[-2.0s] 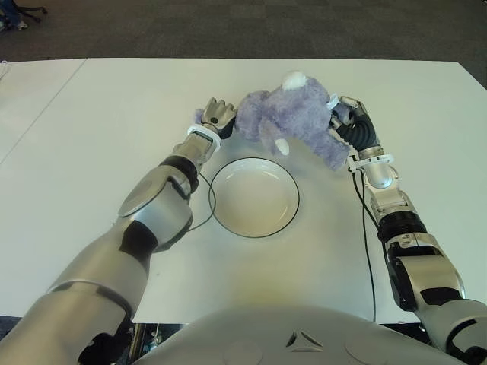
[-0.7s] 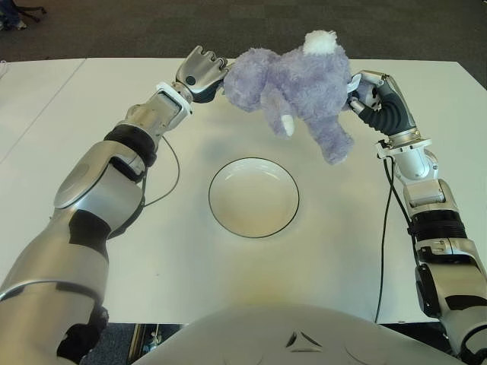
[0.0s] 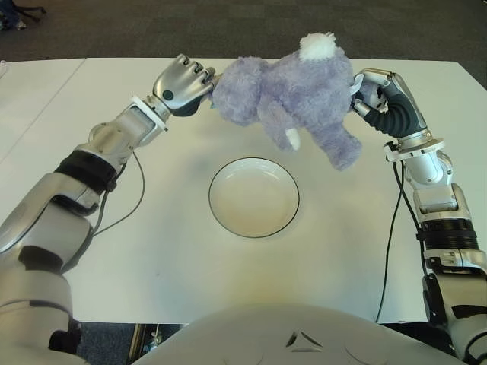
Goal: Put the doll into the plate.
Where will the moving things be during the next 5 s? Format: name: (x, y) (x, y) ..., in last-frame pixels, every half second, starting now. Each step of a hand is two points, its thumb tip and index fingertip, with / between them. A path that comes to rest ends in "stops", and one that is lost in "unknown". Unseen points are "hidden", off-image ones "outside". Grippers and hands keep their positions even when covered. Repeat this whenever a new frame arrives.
purple plush bunny: (289, 94) (293, 113) (296, 132) (293, 148) (289, 163) (285, 167) (283, 164) (281, 160) (281, 153) (280, 149) (277, 153)
left robot hand: (213, 89)/(219, 78) (210, 120)/(217, 108) (208, 146)/(217, 134) (209, 156)/(219, 144) (209, 165)/(221, 154) (208, 162)/(218, 151) (208, 162)/(220, 151) (208, 159)/(220, 148) (209, 157)/(219, 147) (210, 155)/(217, 144) (209, 154)/(216, 142)
right robot hand: (354, 103)/(358, 75) (355, 115)/(356, 89) (354, 130)/(355, 104) (350, 152)/(352, 127) (345, 175)/(348, 151) (337, 183)/(338, 160) (335, 179)/(335, 156) (332, 171)/(332, 149) (332, 160)/(333, 137) (333, 151)/(333, 126) (328, 149)/(327, 123)

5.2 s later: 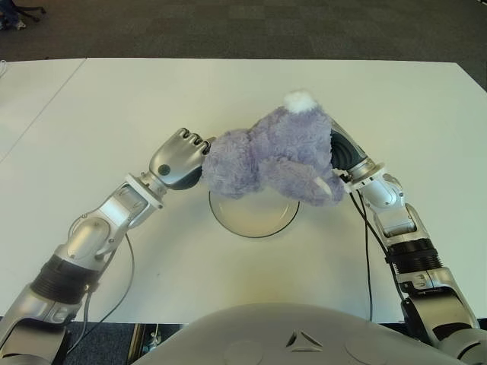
purple plush bunny: (275, 154) (269, 159) (265, 163) (266, 163) (264, 160) (230, 154) (219, 150) (219, 149) (220, 150) (218, 157) (213, 167)
white plate with dark rim: (254, 198) (254, 198) (254, 198) (252, 198) (250, 197) (248, 196) (233, 192) stops
left robot hand: (208, 153)/(215, 141) (208, 153)/(215, 141) (208, 152)/(215, 141) (208, 151)/(215, 140) (208, 151)/(215, 139) (172, 160)/(176, 148) (167, 155)/(168, 141) (167, 154)/(169, 140) (169, 152)/(170, 138) (173, 151)/(172, 133) (177, 150)/(176, 125)
right robot hand: (326, 148)/(324, 122) (317, 156)/(316, 133) (309, 163)/(308, 144) (305, 166)/(305, 147) (303, 160)/(303, 142) (279, 158)/(279, 138) (263, 158)/(266, 139) (264, 157)/(266, 137) (265, 157)/(267, 137) (263, 162)/(260, 133) (256, 171)/(251, 134)

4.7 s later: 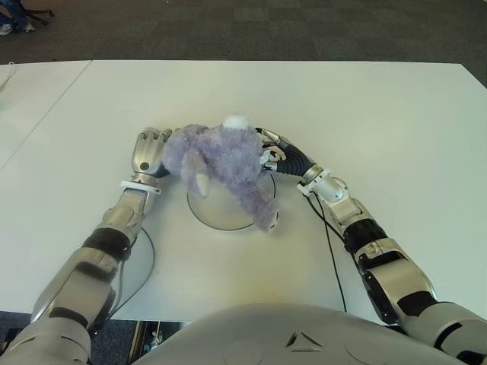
purple plush bunny: (216, 162) (211, 170) (209, 171) (207, 167) (206, 165) (205, 164) (210, 174) (214, 182) stops
white plate with dark rim: (231, 191) (229, 191) (227, 190) (224, 187) stops
left robot hand: (175, 151)/(173, 132) (178, 149)/(178, 121) (177, 148)/(176, 118) (174, 146)/(172, 115) stops
right robot hand: (261, 165)/(256, 130) (253, 175)/(248, 136) (250, 177)/(244, 138) (247, 177)/(242, 138) (248, 175)/(241, 136) (249, 166)/(238, 122) (256, 162)/(236, 114) (265, 163)/(242, 115) (274, 163)/(252, 119) (283, 164)/(262, 122) (287, 162)/(266, 120)

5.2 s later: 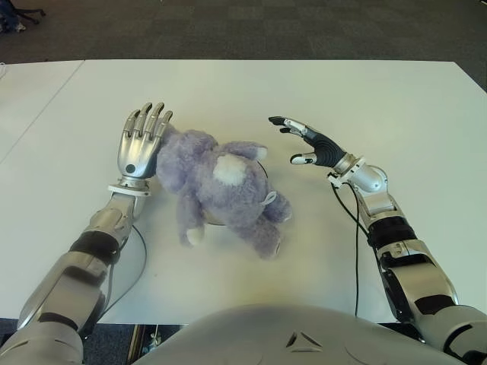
purple plush bunny: (216, 183) (217, 185) (205, 188) (191, 192) (150, 202) (142, 206) (141, 208) (149, 207) (173, 199) (208, 183) (212, 171)
white plate with dark rim: (224, 186) (224, 186) (224, 187) (223, 187) (215, 186) stops
left robot hand: (174, 145)/(171, 112) (174, 147)/(173, 114) (146, 164)/(140, 125) (115, 180)/(106, 135) (64, 179)/(60, 129) (53, 183)/(48, 132) (53, 186)/(47, 135) (72, 182)/(64, 137) (99, 166)/(92, 135) (116, 156)/(115, 140) (114, 157)/(113, 139)
right robot hand: (290, 160)/(269, 119) (297, 179)/(271, 129) (311, 167)/(282, 122) (325, 156)/(292, 116) (334, 161)/(301, 121) (332, 163)/(299, 122) (330, 167)/(300, 125) (333, 166)/(301, 125) (335, 163)/(302, 121) stops

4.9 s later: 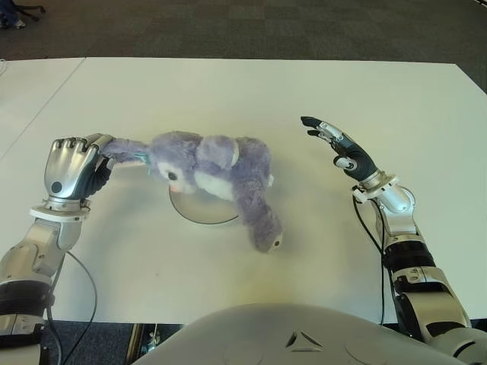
left robot hand: (115, 157)/(114, 140) (110, 155)/(109, 138) (108, 154)/(107, 136) (109, 152)/(107, 131) (122, 156)/(115, 121) (145, 168)/(120, 120) (146, 169)/(122, 120) (143, 171)/(119, 121) (110, 172)/(81, 123) (62, 169)/(25, 122) (15, 158)/(0, 118)
right robot hand: (334, 160)/(301, 118) (334, 160)/(301, 118) (333, 159)/(301, 118) (331, 159)/(301, 119) (328, 162)/(299, 121) (327, 163)/(298, 121) (325, 166)/(298, 122) (322, 170)/(298, 124) (322, 171)/(298, 124) (320, 169)/(298, 124) (321, 162)/(299, 122)

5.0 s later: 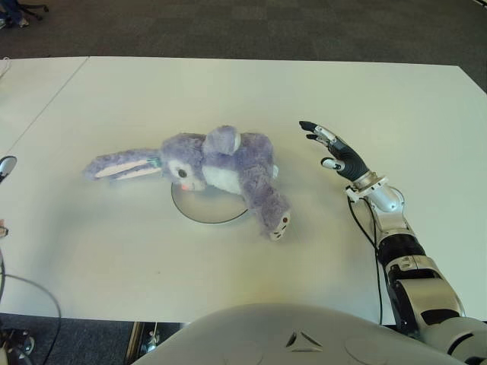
purple plush bunny: (218, 167) (219, 167) (225, 167) (234, 165) (231, 166) (231, 166) (237, 166) (265, 172) (307, 181) stops
white plate with dark rim: (215, 185) (215, 186) (215, 186) (224, 182) (222, 184) (222, 184) (228, 183) (253, 184) (291, 192) stops
left robot hand: (15, 158)/(0, 118) (82, 118)/(57, 109) (125, 108)/(112, 109) (138, 105)/(126, 107) (138, 106)/(127, 107) (134, 106)/(124, 108) (137, 104)/(128, 108) (189, 106)/(175, 105) (220, 110)/(205, 103) (230, 112)/(214, 102) (228, 112)/(212, 102)
right robot hand: (321, 162)/(299, 122) (317, 160)/(298, 119) (311, 135)/(313, 106) (307, 111)/(319, 100) (311, 110)/(325, 101) (317, 109)/(331, 101) (323, 109)/(336, 103) (327, 115)/(342, 105) (337, 115)/(350, 103) stops

